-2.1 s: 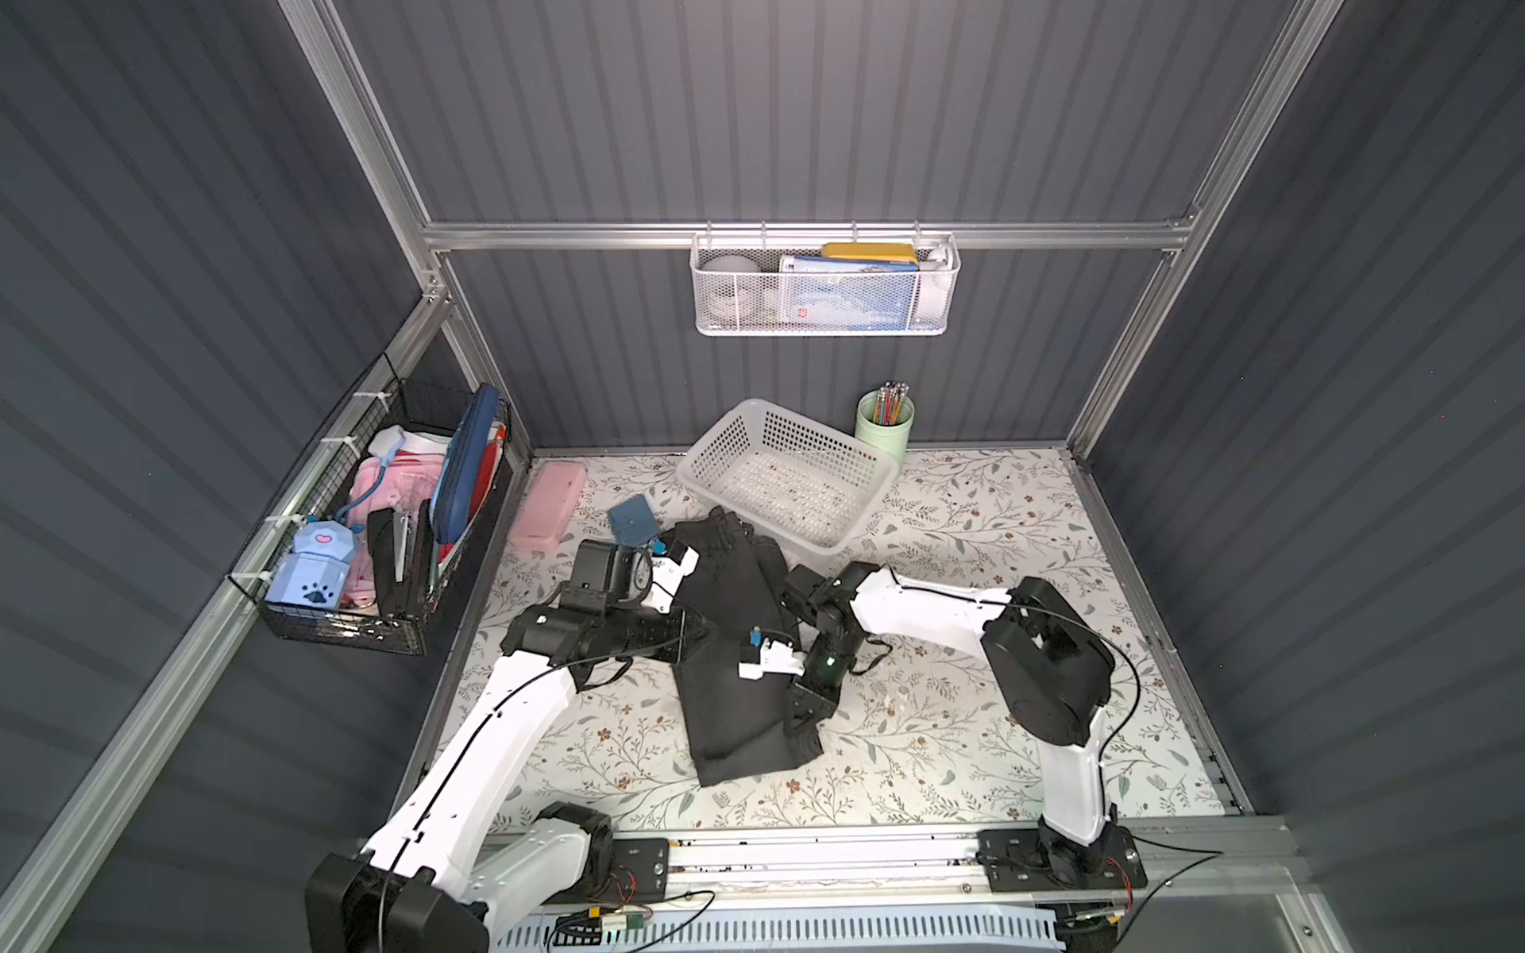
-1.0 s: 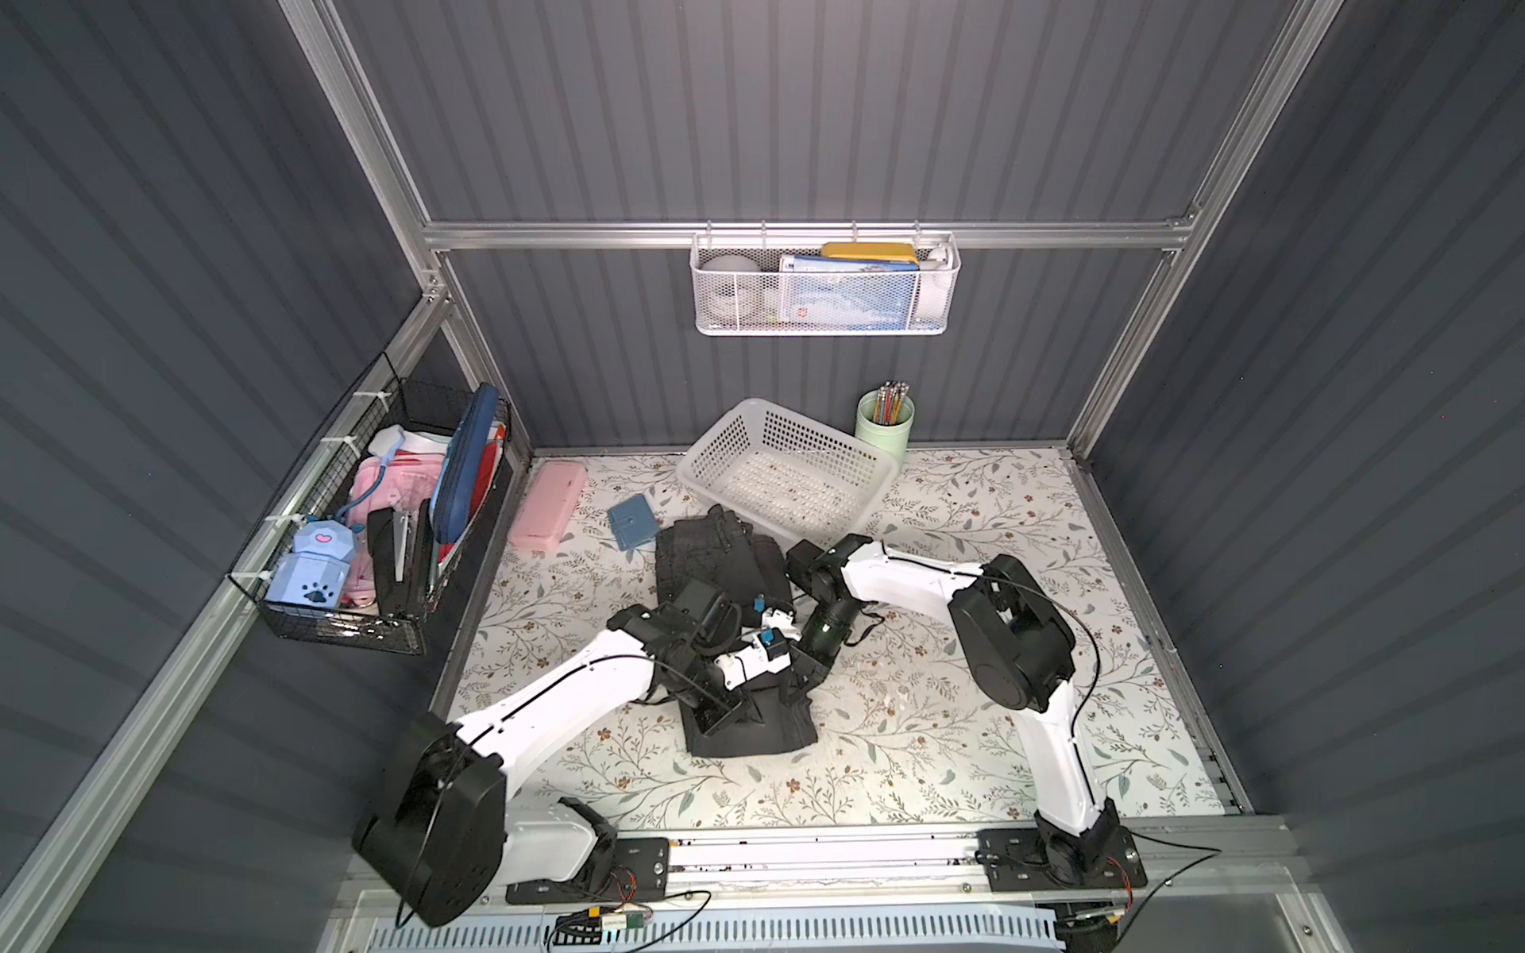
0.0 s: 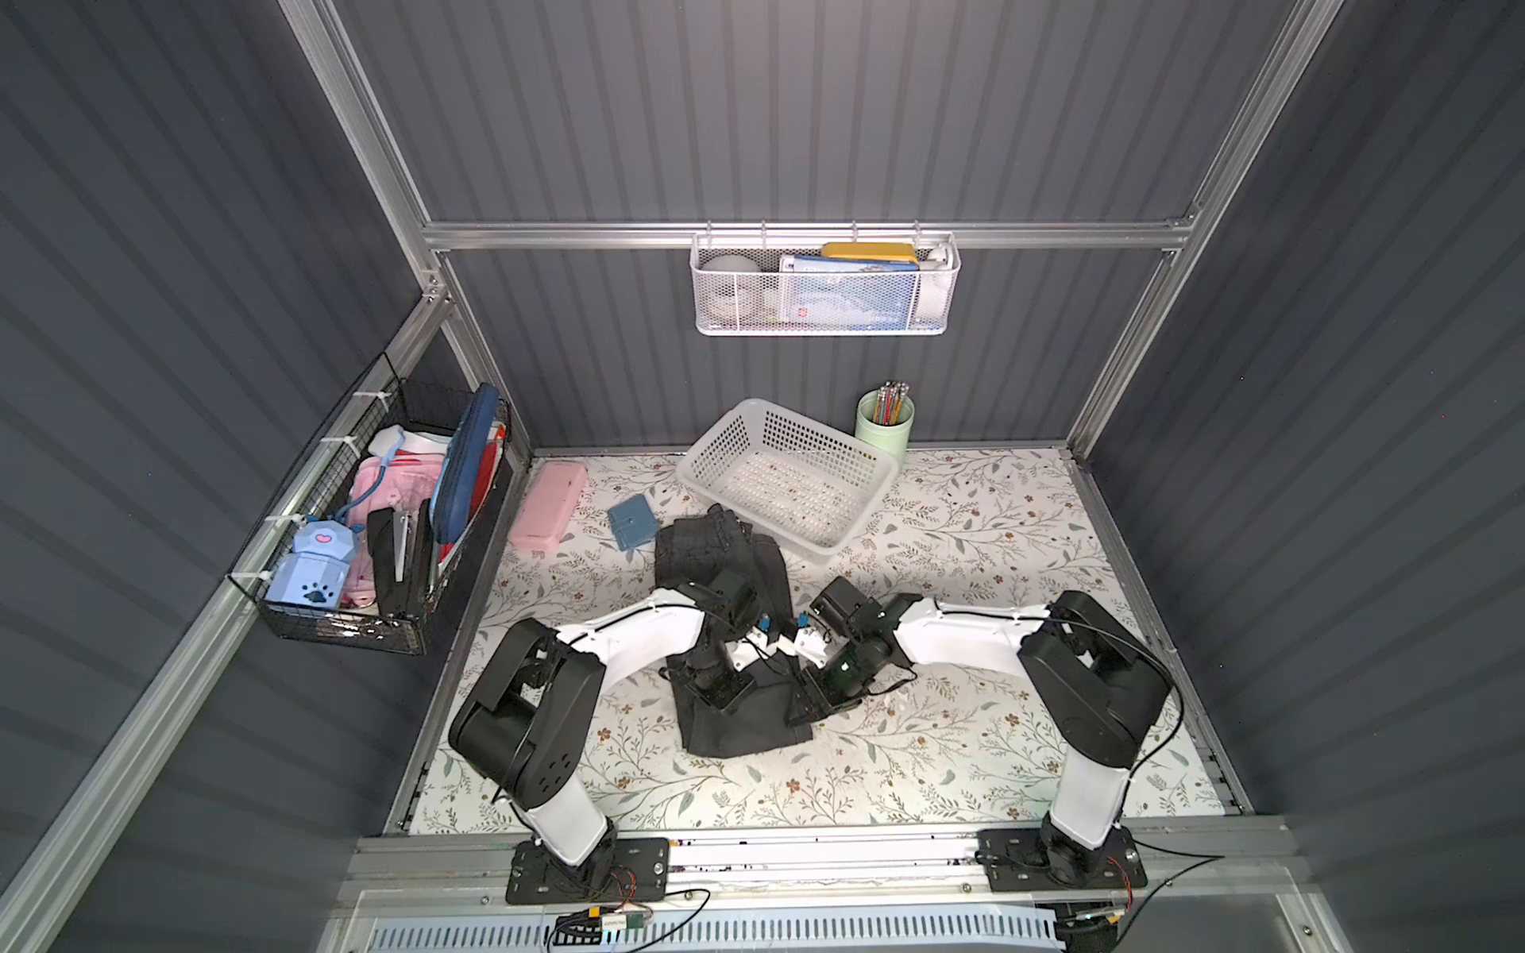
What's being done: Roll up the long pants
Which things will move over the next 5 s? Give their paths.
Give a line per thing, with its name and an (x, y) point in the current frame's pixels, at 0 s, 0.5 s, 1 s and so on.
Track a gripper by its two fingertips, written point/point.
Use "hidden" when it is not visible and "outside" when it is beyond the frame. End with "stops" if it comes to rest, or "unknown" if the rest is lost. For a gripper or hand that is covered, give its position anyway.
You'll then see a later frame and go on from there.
dark grey long pants: (732, 634) (732, 617) (722, 598) (720, 598) (714, 600) (758, 621) (786, 639) (778, 642) (762, 637) (743, 626) (726, 628)
robot's left gripper: (731, 708)/(731, 708) (754, 686)/(754, 686) (773, 674)/(773, 674) (790, 675)/(790, 675) (792, 677)/(792, 677) (791, 651)/(807, 651) (797, 651)/(815, 665) (848, 700)/(860, 744) (857, 699)/(866, 740) (821, 667)/(824, 670) (791, 675)/(796, 675)
robot's right gripper: (788, 723)/(806, 715) (824, 655)/(828, 655) (839, 611)/(872, 609) (825, 647)/(866, 662) (792, 617)/(818, 639) (838, 625)/(845, 629) (896, 639)/(906, 641) (881, 661)/(891, 664) (867, 666)/(877, 670) (849, 627)/(888, 646) (831, 644)/(872, 674)

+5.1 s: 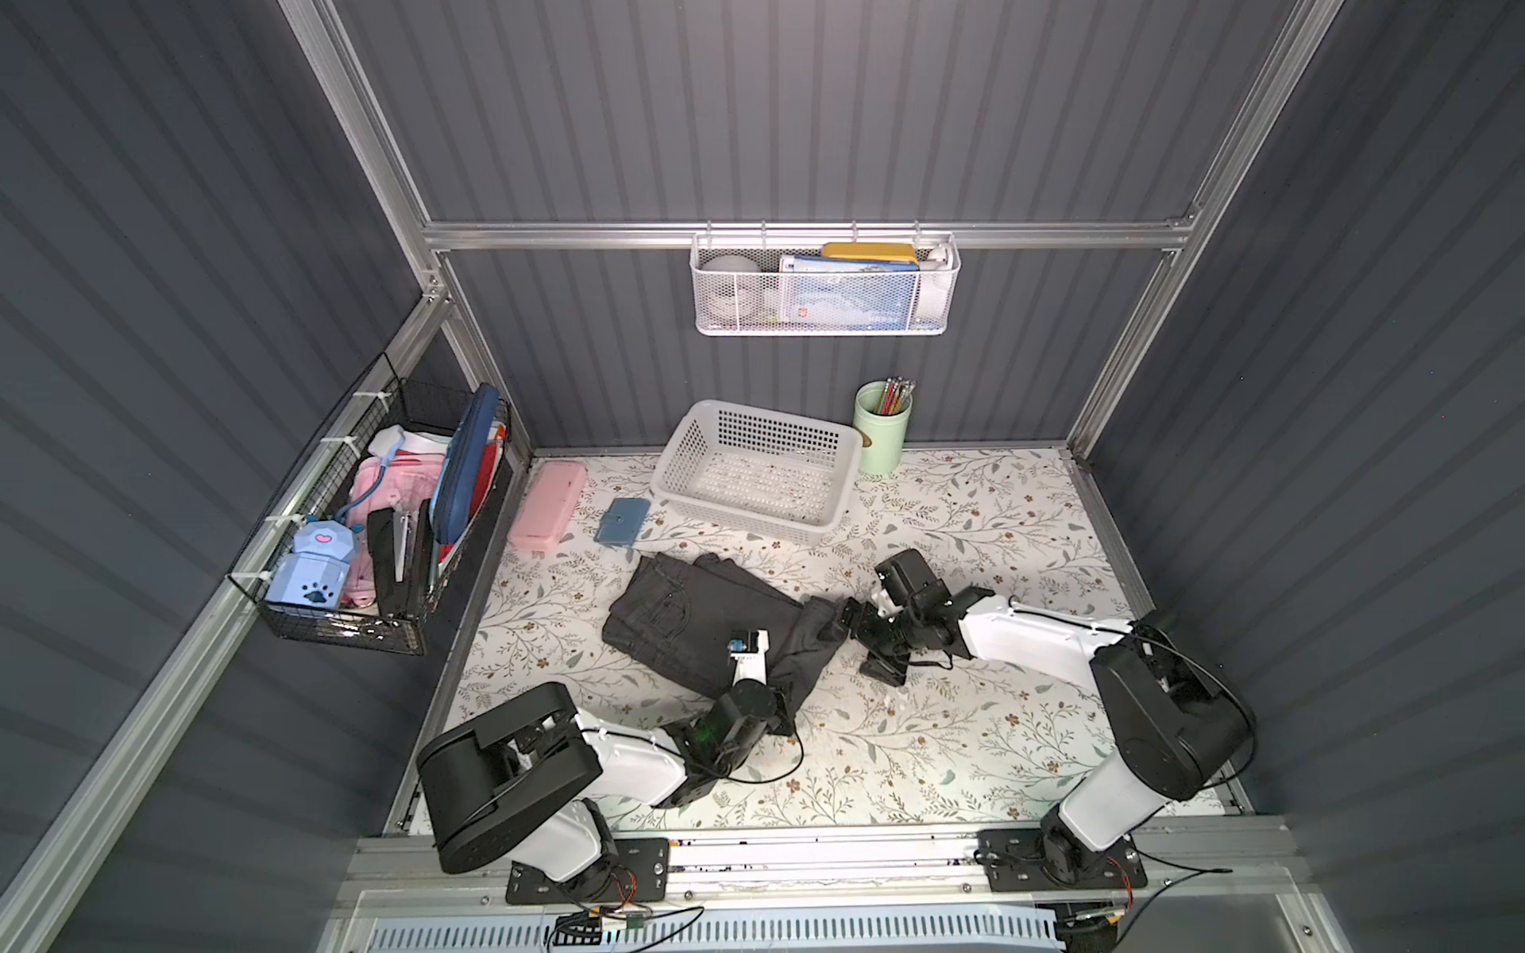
dark grey long pants: (722, 629) (708, 639) (739, 648) (782, 662) (783, 666) (765, 658) (746, 646) (720, 633) (712, 623) (710, 608) (717, 605)
robot's left gripper: (788, 675)/(792, 675) (797, 668)/(801, 668) (811, 639)/(845, 646) (710, 641)/(743, 629) (725, 616)/(751, 611) (777, 668)/(801, 698) (788, 639)/(828, 655) (775, 658)/(818, 667) (754, 670)/(773, 671) (768, 649)/(772, 648) (780, 644)/(783, 643)
robot's right gripper: (819, 636)/(858, 664) (786, 620)/(809, 638) (832, 618)/(838, 620) (868, 622)/(881, 618) (850, 628)/(866, 624) (832, 630)/(849, 629) (827, 635)/(842, 640) (802, 635)/(815, 643) (791, 635)/(807, 645) (786, 605)/(830, 633) (824, 607)/(857, 631)

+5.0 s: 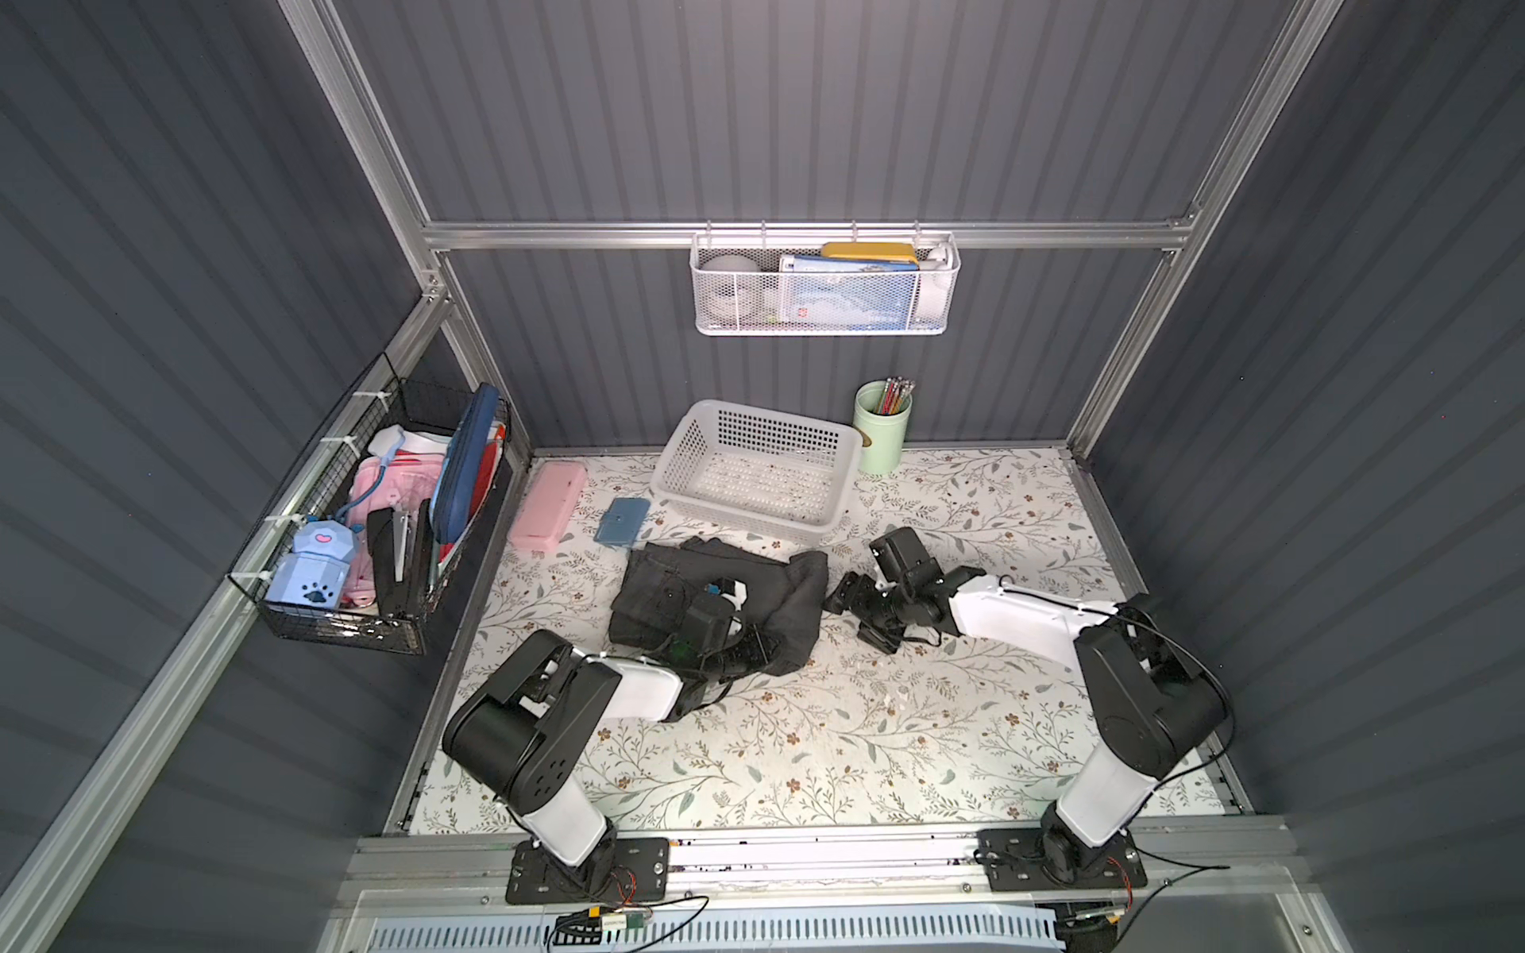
dark grey long pants: (717, 605) (715, 603) (712, 603) (735, 624) (785, 669) (792, 678) (753, 646) (712, 631) stops
robot's left gripper: (780, 644)/(783, 643) (783, 637)/(786, 636) (785, 630)/(788, 629) (767, 648)/(789, 645) (736, 646)/(762, 637) (717, 638)/(738, 629) (721, 635)/(752, 643) (716, 666)/(751, 678) (739, 646)/(779, 661) (744, 648)/(783, 660) (768, 653)/(774, 654)
robot's right gripper: (824, 607)/(857, 631) (790, 581)/(814, 600) (771, 579)/(786, 592) (788, 595)/(794, 597) (855, 634)/(864, 632) (856, 637)/(864, 635) (801, 625)/(809, 628) (778, 625)/(785, 629) stops

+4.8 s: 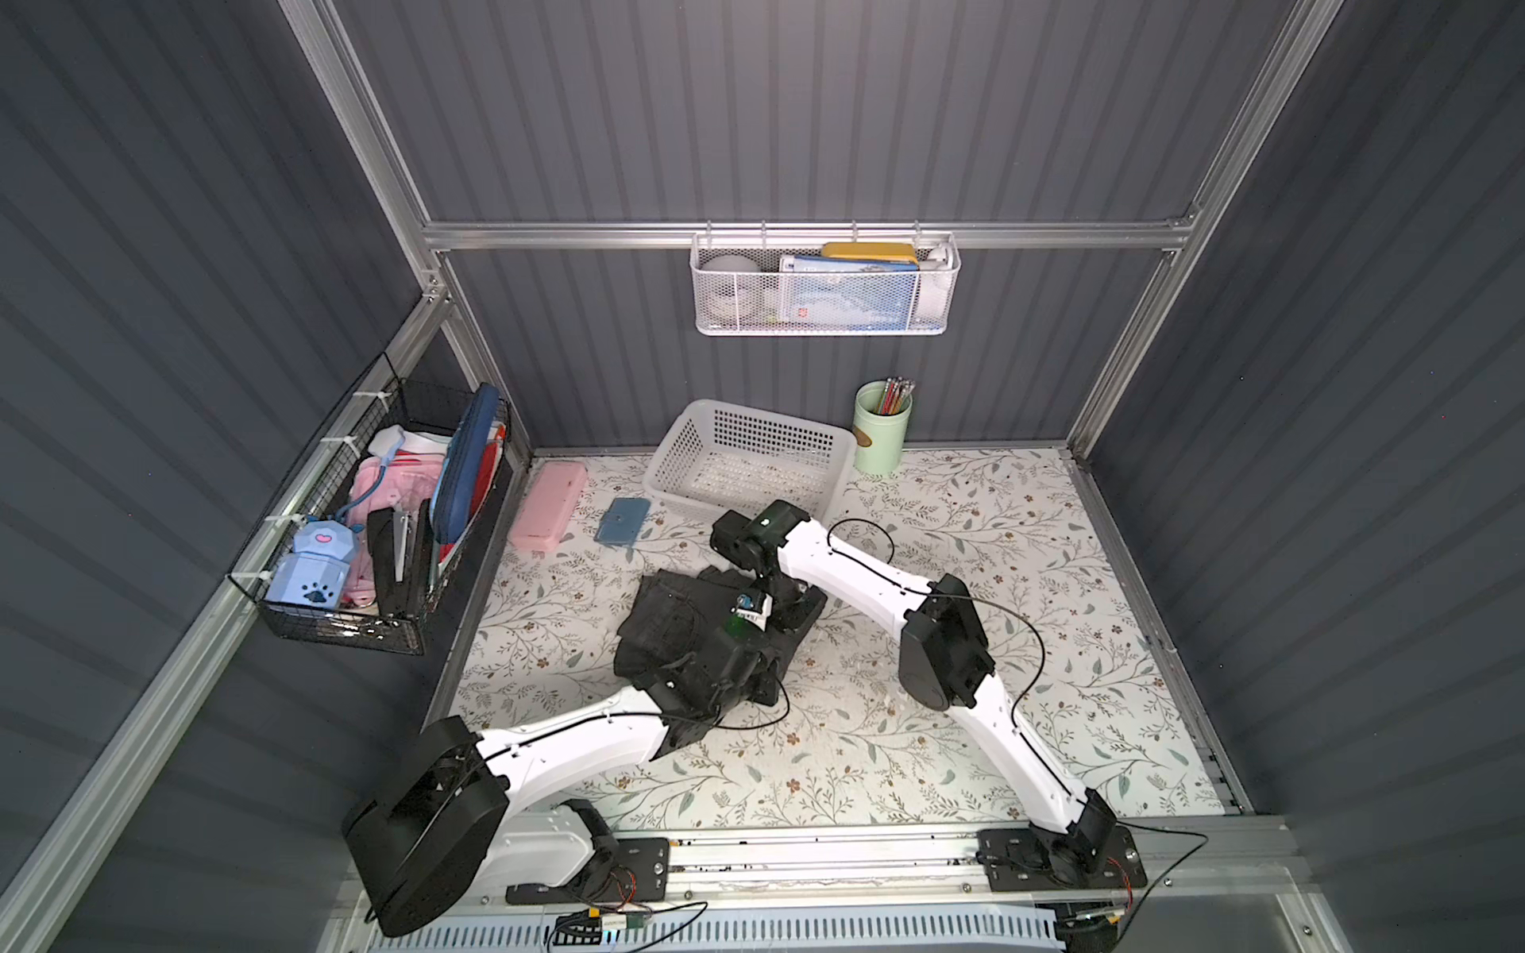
dark grey long pants: (712, 631) (701, 631) (690, 621) (691, 617) (712, 617) (762, 646) (739, 631) (734, 631) (729, 632) (710, 619) (705, 612)
robot's left gripper: (769, 651)/(777, 653) (733, 664)/(738, 664) (727, 654)/(731, 653) (729, 649)/(733, 647) (740, 648)/(762, 643) (729, 643)/(761, 647) (740, 650)/(779, 673) (747, 667)/(778, 687) (756, 689)/(759, 690) (733, 676)/(735, 675) (747, 661)/(748, 660)
robot's right gripper: (780, 628)/(787, 632) (750, 587)/(801, 614) (754, 619)/(795, 645) (729, 601)/(755, 619) (763, 601)/(774, 603) (814, 618)/(826, 618) (790, 621)/(801, 624) (786, 624)/(797, 627) (758, 607)/(806, 623) (779, 606)/(828, 634) (727, 579)/(761, 603)

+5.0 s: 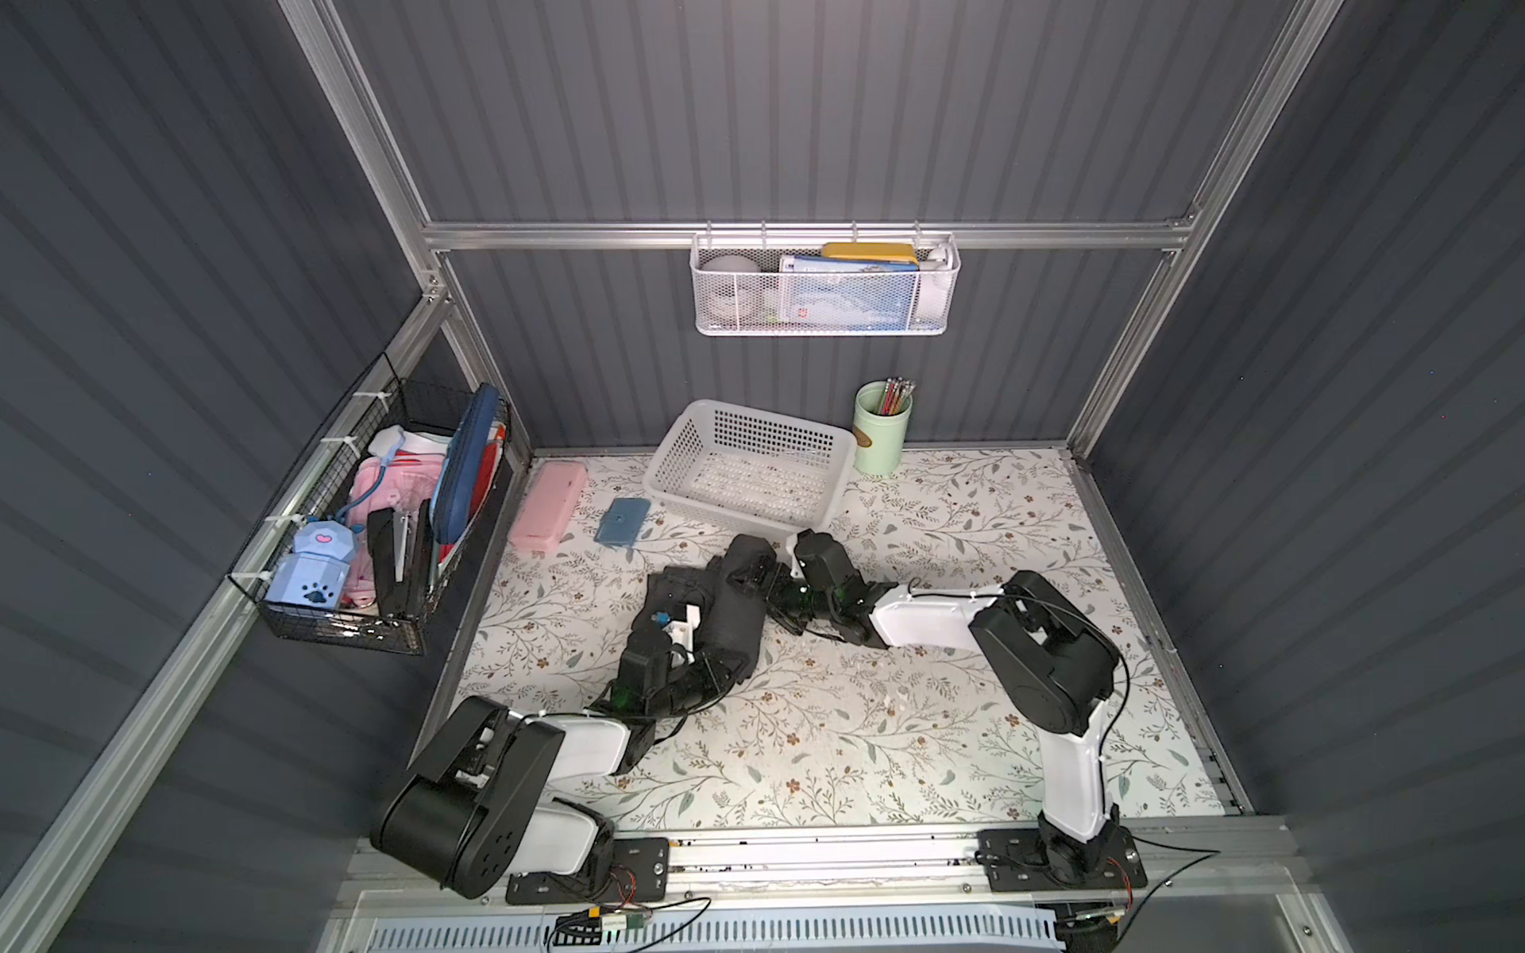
dark grey long pants: (705, 612) (696, 622) (720, 629) (769, 647) (787, 654) (776, 647) (766, 645) (761, 660) (765, 658) (761, 657) (752, 652)
robot's left gripper: (747, 661)/(748, 660) (751, 655)/(753, 654) (726, 635)/(754, 627) (682, 624)/(714, 603) (706, 591)/(733, 565) (717, 608)/(740, 580) (738, 589)/(740, 586) (746, 601)/(747, 600) (753, 601)/(753, 600) (752, 602)/(753, 601) (732, 598)/(746, 587)
robot's right gripper: (727, 579)/(761, 603) (710, 593)/(730, 601) (731, 593)/(740, 592) (782, 606)/(791, 600) (790, 606)/(797, 598) (781, 608)/(788, 600) (768, 615)/(776, 607) (739, 661)/(779, 622) (794, 642)/(828, 637) (766, 663)/(797, 665) (761, 659)/(767, 658)

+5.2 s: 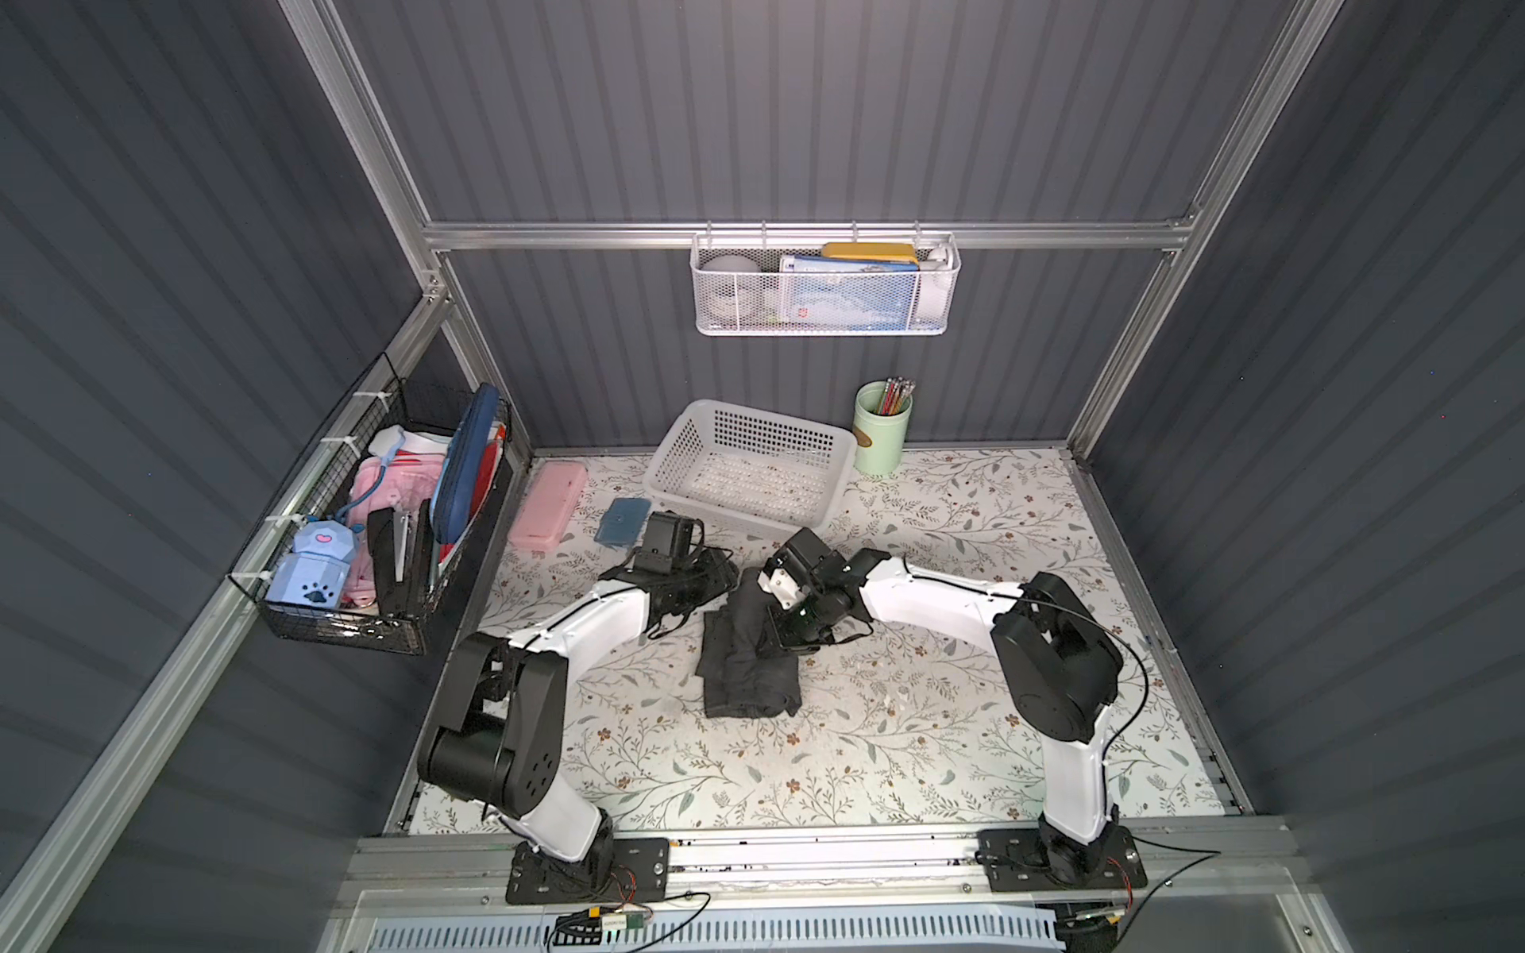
dark grey long pants: (748, 650) (785, 607) (813, 545) (817, 516) (807, 496) (790, 465) (774, 500) (786, 517) (797, 533) (789, 509) (786, 467)
white plastic basket: (751, 467) (751, 467) (748, 467) (746, 467) (756, 476) (773, 491) (770, 515) (767, 515) (764, 515) (746, 496) (743, 462)
robot's left gripper: (708, 585)/(734, 571) (680, 578)/(708, 566) (710, 497)/(732, 480) (690, 487)/(712, 466) (689, 523)/(709, 499) (701, 510)/(703, 507) (689, 542)/(692, 538) (696, 543)/(697, 539) (697, 542)/(698, 538) (687, 532)/(689, 528) (702, 514)/(717, 469)
robot's right gripper: (762, 652)/(773, 650) (788, 634)/(800, 631) (819, 545)/(829, 548) (821, 510)/(831, 514) (811, 499)/(820, 504) (783, 450)/(791, 455) (769, 494)/(777, 500) (787, 527)/(797, 533) (793, 532)/(839, 552) (834, 527)/(886, 542) (852, 544)/(905, 554)

